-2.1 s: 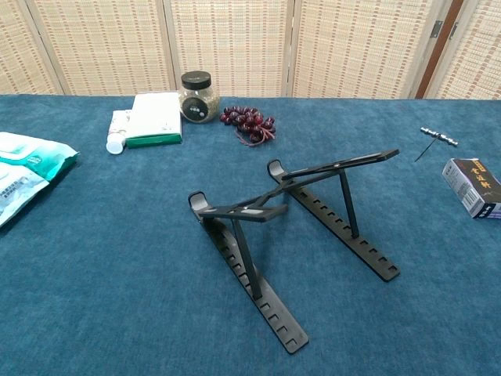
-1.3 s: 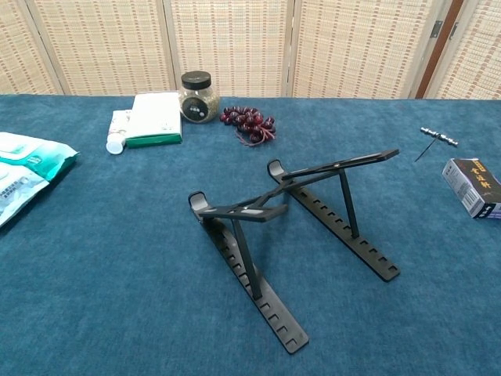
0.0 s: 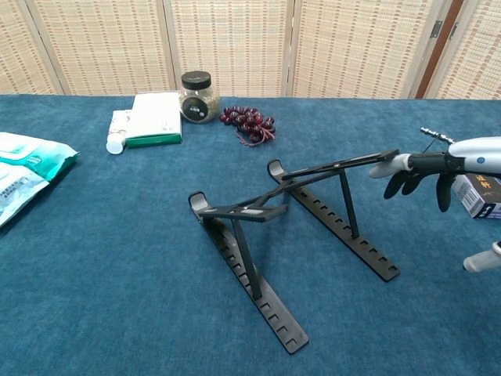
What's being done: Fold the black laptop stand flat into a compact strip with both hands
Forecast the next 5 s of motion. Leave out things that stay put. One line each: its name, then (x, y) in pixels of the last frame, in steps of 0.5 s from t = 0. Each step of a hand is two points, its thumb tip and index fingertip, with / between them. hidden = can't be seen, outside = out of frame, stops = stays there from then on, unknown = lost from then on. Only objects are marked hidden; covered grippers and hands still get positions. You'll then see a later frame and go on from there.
black laptop stand: (287, 232) (279, 219) (268, 201) (260, 191) (260, 186) stops
right robot hand: (465, 265)/(369, 174) (397, 224)/(321, 141) (344, 183)/(282, 105) (313, 163)/(261, 92) (314, 170)/(260, 99) (348, 153)/(304, 89) (356, 164)/(310, 108) (367, 180)/(315, 133) (364, 181)/(312, 140) (353, 179)/(300, 140) (352, 179)/(301, 140)

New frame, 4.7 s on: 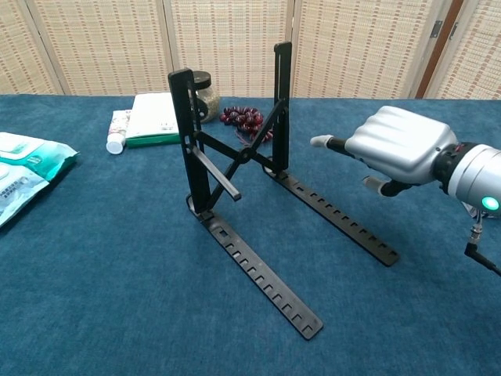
left robot hand: outside outside outside outside outside outside (0, 196)/(63, 103) (71, 211)/(150, 114) (150, 230)/(242, 132) (185, 247)/(261, 164) (186, 241)/(246, 169)
right robot hand: (364, 181)/(311, 142) (344, 178)/(295, 139) (335, 180)/(289, 142) (328, 181)/(284, 143) (331, 178)/(285, 140) (396, 106)/(350, 31) (450, 41)/(415, 1) (476, 24)/(444, 0) (492, 20)/(462, 0) outside outside

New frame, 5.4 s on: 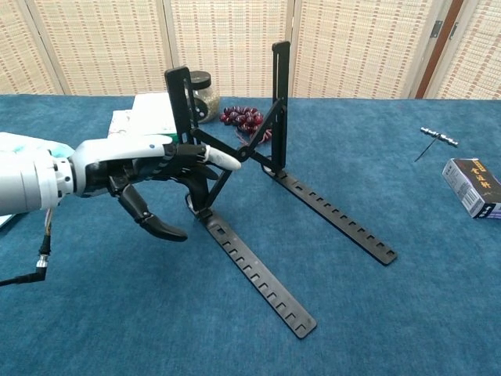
black laptop stand: (258, 186) (258, 186) (258, 186) (261, 189) (266, 193) (284, 231) (288, 240) stops
left robot hand: (186, 237)/(240, 166) (115, 215)/(174, 141) (45, 192)/(100, 117) (20, 181)/(71, 107) (13, 178)/(63, 103) (19, 174)/(68, 101) (57, 185)/(106, 111) (97, 199)/(148, 124) (109, 207)/(160, 131) (108, 209)/(158, 133) (106, 210)/(156, 135)
right robot hand: outside (433, 78)/(395, 0) (374, 77)/(339, 0) (329, 90)/(291, 11) (318, 114)/(275, 31) (405, 110)/(347, 10) (409, 155)/(337, 69) (395, 204)/(312, 137) (385, 223)/(307, 166) (370, 233)/(297, 181) (378, 232)/(306, 174)

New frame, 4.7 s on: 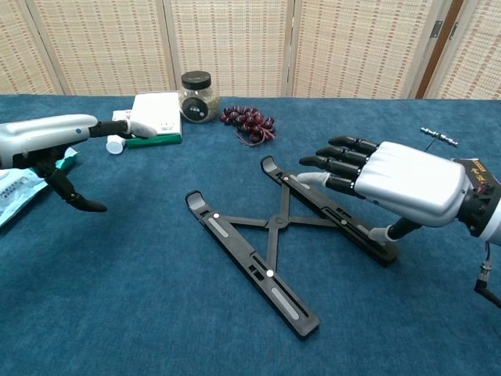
black laptop stand: (288, 240) (288, 240) (272, 238) (253, 234) (240, 232) (233, 230) (233, 229) (233, 226) (232, 222) stops
left robot hand: (106, 209)/(156, 134) (106, 211)/(156, 136) (107, 219)/(158, 143) (120, 225)/(171, 151) (141, 229)/(190, 159) (157, 230)/(204, 162) (168, 228)/(213, 160) (178, 226)/(221, 158) (186, 226)/(227, 158) (196, 229)/(237, 159) (193, 220)/(231, 150)
right robot hand: (369, 234)/(297, 178) (384, 230)/(312, 172) (365, 243)/(289, 190) (342, 251)/(263, 202) (324, 253)/(244, 209) (314, 254)/(235, 210) (311, 253)/(229, 208) (305, 252)/(221, 206) (294, 250)/(209, 202) (277, 244)/(194, 192) (281, 231)/(200, 172)

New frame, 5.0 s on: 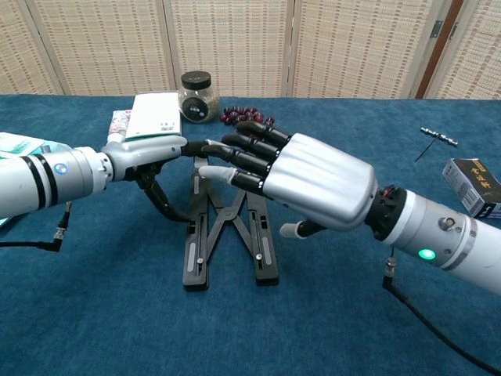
black laptop stand: (229, 221) (229, 221) (229, 221) (229, 221) (229, 221) (224, 220) (219, 219) (216, 217) (217, 213) stops
left robot hand: (193, 220)/(231, 150) (133, 186)/(170, 113) (85, 168)/(119, 92) (72, 166)/(101, 90) (63, 166)/(90, 91) (56, 165)/(83, 88) (53, 166)/(80, 90) (56, 170)/(83, 93) (58, 172)/(85, 96) (60, 166)/(88, 89) (47, 149)/(72, 65)
right robot hand: (281, 231)/(200, 172) (303, 219)/(211, 144) (305, 226)/(196, 193) (301, 249)/(194, 238) (284, 257)/(182, 253) (271, 258)/(169, 256) (264, 259)/(160, 255) (248, 257)/(163, 253) (236, 249)/(180, 247) (241, 233)/(152, 211) (313, 177)/(230, 117)

